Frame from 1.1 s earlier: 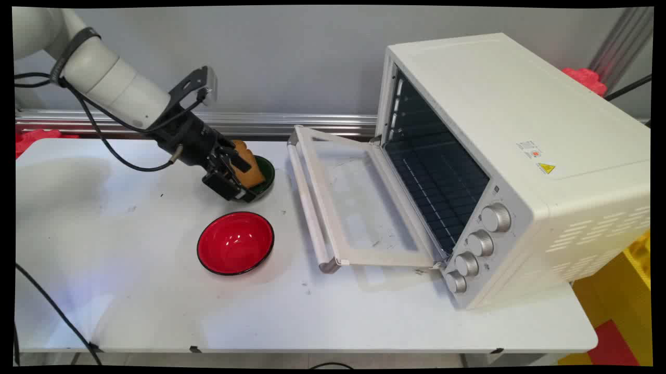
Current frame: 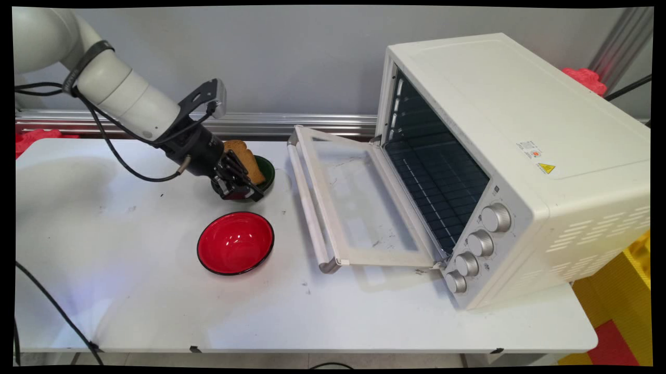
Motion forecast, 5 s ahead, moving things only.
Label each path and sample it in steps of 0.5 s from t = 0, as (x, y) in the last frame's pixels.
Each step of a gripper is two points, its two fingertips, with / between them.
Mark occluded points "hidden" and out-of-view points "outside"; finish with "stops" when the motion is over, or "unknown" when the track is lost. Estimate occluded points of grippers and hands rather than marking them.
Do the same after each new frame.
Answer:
oven door with glass window: (359, 199) (359, 199) (359, 199) (359, 199) (359, 199) (360, 198) (363, 193) (367, 187) (371, 183) (376, 179) (379, 176)
black robot gripper: (261, 194)/(255, 199) (271, 200)/(266, 206) (281, 206)/(277, 211) (293, 210)/(289, 215) (302, 210)/(298, 215) (309, 202)/(305, 208) (316, 192)/(313, 198) (323, 182)/(320, 188) (330, 175)/(327, 180) (338, 167)/(335, 172) (343, 161)/(340, 166)

